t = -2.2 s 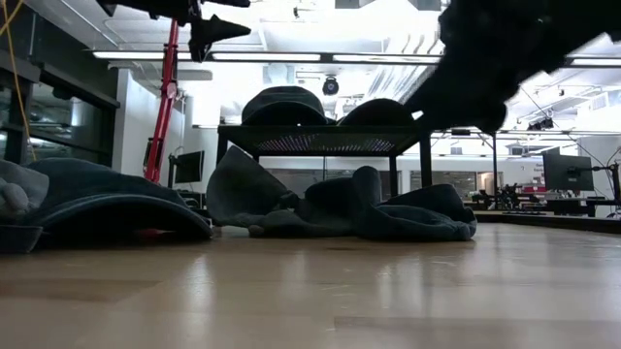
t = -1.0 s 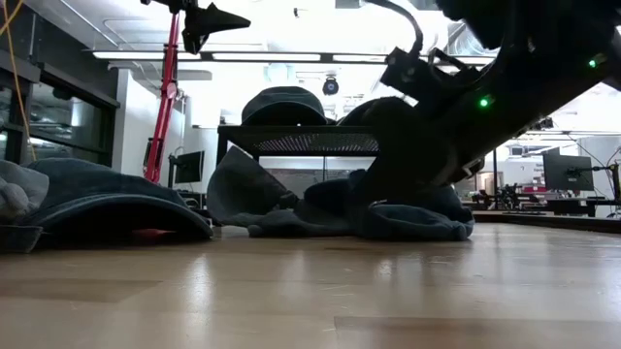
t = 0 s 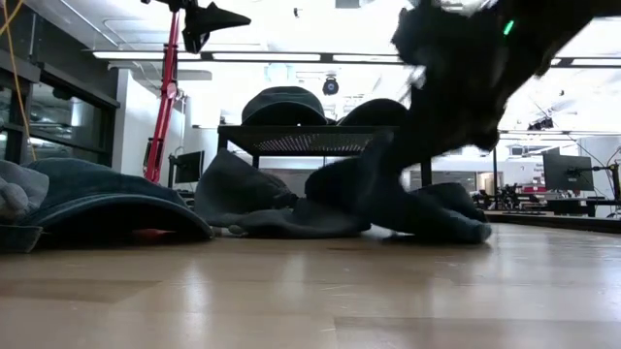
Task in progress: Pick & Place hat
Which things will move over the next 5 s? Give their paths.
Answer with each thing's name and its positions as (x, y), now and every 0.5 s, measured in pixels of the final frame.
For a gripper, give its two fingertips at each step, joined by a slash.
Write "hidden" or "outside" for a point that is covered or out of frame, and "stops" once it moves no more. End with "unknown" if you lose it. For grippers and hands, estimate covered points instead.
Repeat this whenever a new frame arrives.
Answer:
dark blue baseball cap: (396, 196) (484, 91) (477, 24) (460, 8) (483, 7) (491, 5) (469, 5) (452, 4) hidden hidden hidden
robot's left gripper: (252, 3)/outside outside outside outside outside outside outside outside outside outside outside
robot's right gripper: (382, 173)/(382, 173) outside outside outside outside outside outside outside outside outside outside

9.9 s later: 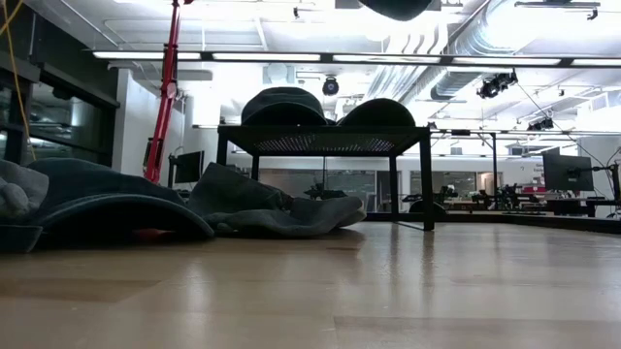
dark blue baseball cap: (398, 4) (390, 5) (386, 4) (382, 4) (339, 5) (310, 11) (285, 10) (273, 14) (274, 26) (275, 41) (277, 56)

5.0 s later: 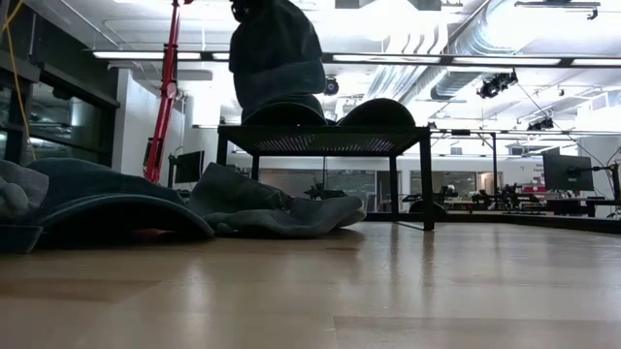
dark blue baseball cap: (277, 56) (278, 71) (280, 74) (282, 83) (283, 89) (284, 94) (284, 99) stops
robot's left gripper: outside (276, 16)/(276, 15) (283, 29)/(283, 29) (287, 45)/(287, 44) (287, 51)/(287, 51) (284, 44)/(288, 41) outside outside outside outside outside
robot's right gripper: outside outside outside outside outside outside outside outside (405, 34)/(391, 39) (406, 142)/(386, 141) (352, 202)/(323, 186)

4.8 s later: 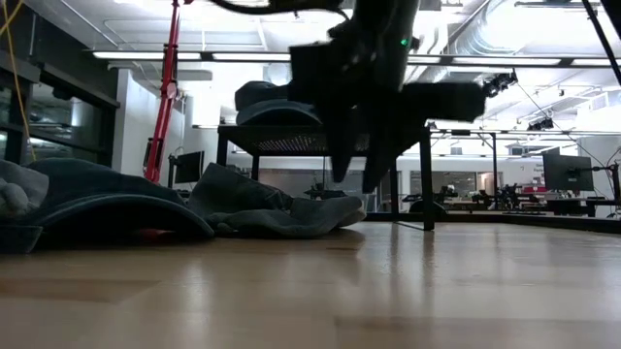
gray baseball cap: (268, 207) (286, 207) (305, 207) hidden hidden hidden hidden hidden hidden hidden hidden
robot's right gripper: (370, 189)/(345, 179) (355, 236)/(327, 220) (364, 240)/(360, 239) (465, 175)/(464, 176) outside outside outside outside outside outside outside

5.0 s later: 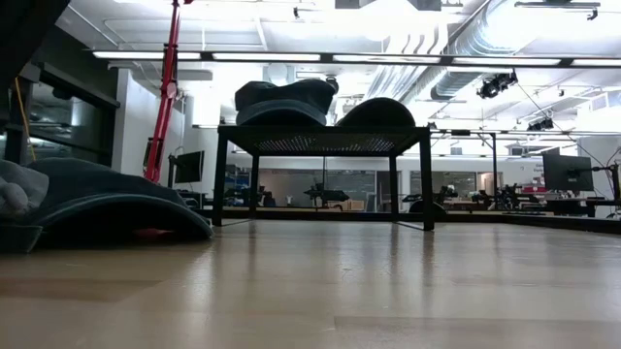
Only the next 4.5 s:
gray baseball cap: hidden hidden hidden hidden hidden (501, 4) (489, 6) (481, 8) stops

